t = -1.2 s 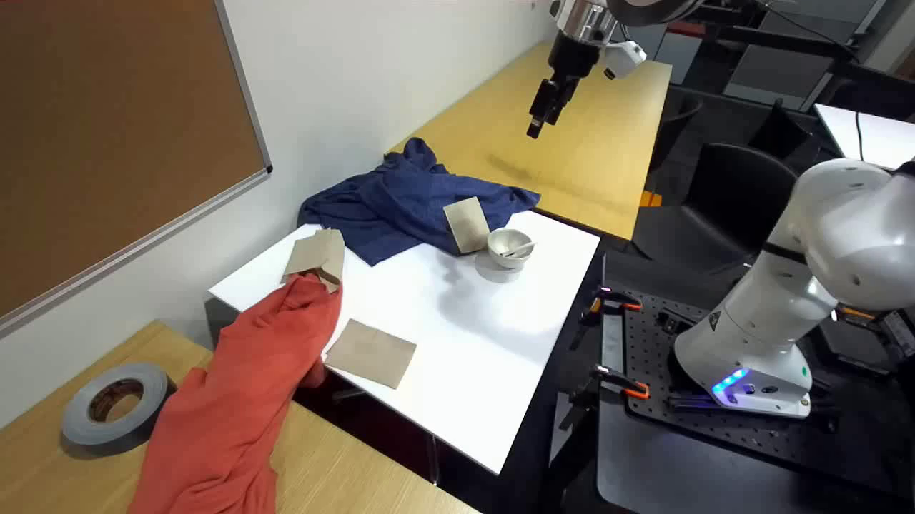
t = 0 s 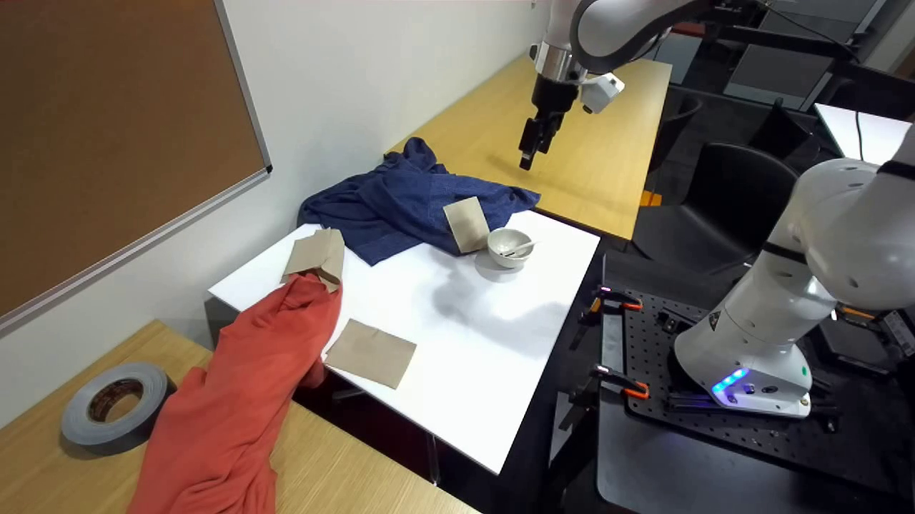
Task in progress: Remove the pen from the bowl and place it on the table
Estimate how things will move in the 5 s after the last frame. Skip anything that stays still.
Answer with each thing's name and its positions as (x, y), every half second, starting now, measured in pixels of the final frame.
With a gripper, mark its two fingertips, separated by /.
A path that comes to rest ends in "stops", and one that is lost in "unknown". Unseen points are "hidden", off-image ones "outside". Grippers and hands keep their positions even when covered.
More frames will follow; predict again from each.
gripper: (540, 152)/(525, 168) (530, 179)/(518, 198) (531, 197)/(523, 218) (530, 200)/(522, 220) (523, 212)/(516, 233) (521, 221)/(514, 239) (522, 232)/(517, 246) (522, 238)/(518, 251) (520, 242)/(517, 254) (517, 248)/(517, 251) (521, 232)/(520, 235)

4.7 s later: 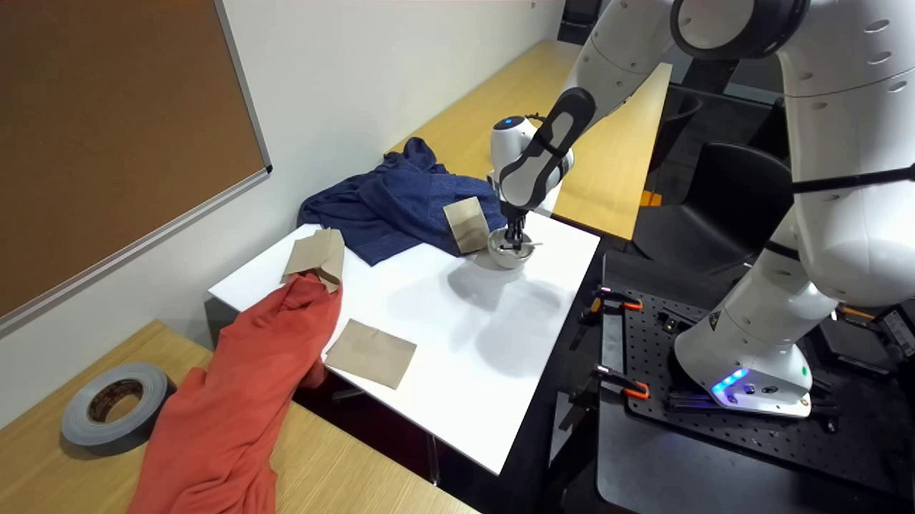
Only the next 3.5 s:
white pen with black cap: (522, 246) (527, 224) (509, 244) (490, 266) (472, 287) (466, 300) (462, 310) (462, 308)
gripper: (519, 245)/(518, 247) (524, 223)/(523, 226) (512, 231)/(511, 234) (482, 258)/(482, 262) (466, 288)/(466, 292) (459, 298)/(459, 302) (453, 286)/(455, 306) (458, 277)/(460, 306)

